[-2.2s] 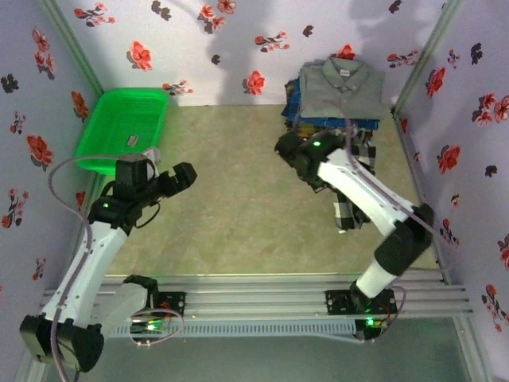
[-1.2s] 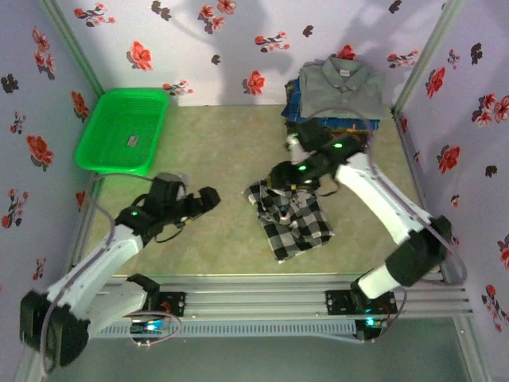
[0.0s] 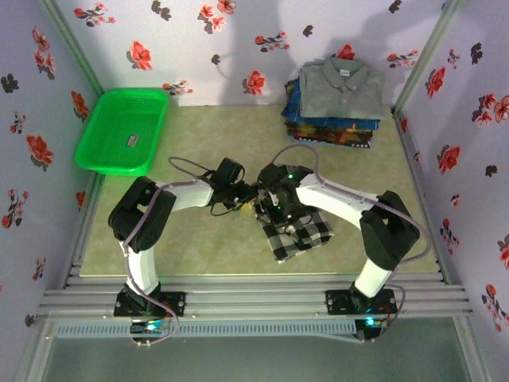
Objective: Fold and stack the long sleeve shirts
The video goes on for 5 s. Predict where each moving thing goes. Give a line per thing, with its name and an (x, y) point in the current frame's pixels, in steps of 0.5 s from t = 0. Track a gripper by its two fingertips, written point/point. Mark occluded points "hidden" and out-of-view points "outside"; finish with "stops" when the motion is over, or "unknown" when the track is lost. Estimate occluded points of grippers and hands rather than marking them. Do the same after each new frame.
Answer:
black and white checkered shirt: (289, 216) (272, 222) (256, 227) (261, 223) (261, 223) (263, 223) (253, 220) (253, 220) (253, 220) (254, 219) (250, 205)
robot's left gripper: (249, 201)/(253, 197) (249, 201)/(252, 199) (259, 188)/(265, 184) (205, 134)/(221, 117) (234, 227)/(236, 226) (220, 234)/(221, 234) (206, 209)/(208, 208) (193, 174)/(215, 166) (168, 190)/(191, 181) (157, 199)/(181, 187) (158, 204)/(183, 194)
robot's right gripper: (281, 224)/(281, 224) (259, 240)/(259, 240) (225, 223)/(233, 226) (272, 187)/(290, 195) (297, 201)/(304, 202) (298, 213)/(304, 214) (281, 227)/(297, 231) (286, 202)/(308, 199) (277, 213)/(299, 206) (275, 215)/(284, 211) (273, 187)/(274, 186)

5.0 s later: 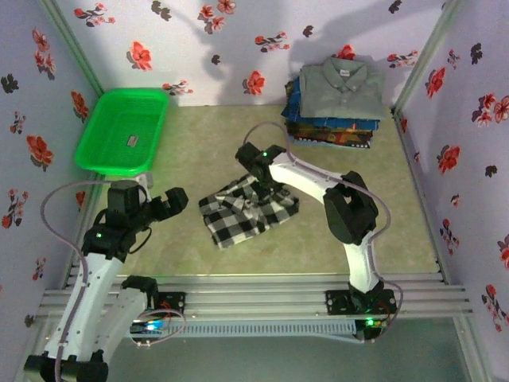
black and white checkered shirt: (248, 209) (270, 143) (274, 105) (287, 90) (314, 78) (336, 82) (346, 86) stops
robot's left gripper: (159, 204)/(183, 194) (159, 178)/(183, 170) (160, 161)/(185, 156) (170, 150)/(193, 146) (183, 151)/(205, 147) (179, 158)/(203, 154) (179, 155)/(204, 151) (177, 148)/(203, 144) (145, 155)/(170, 146) (129, 194)/(156, 187) (146, 183)/(172, 182)
robot's right gripper: (273, 191)/(273, 190) (287, 123)/(288, 122) (285, 93)/(286, 92) (301, 69)/(302, 69) (336, 59)/(338, 59) (367, 65)/(368, 65) (369, 78)/(385, 84) (374, 83)/(402, 93) (352, 111)/(383, 120) (339, 191)/(369, 196) (348, 182)/(375, 189)

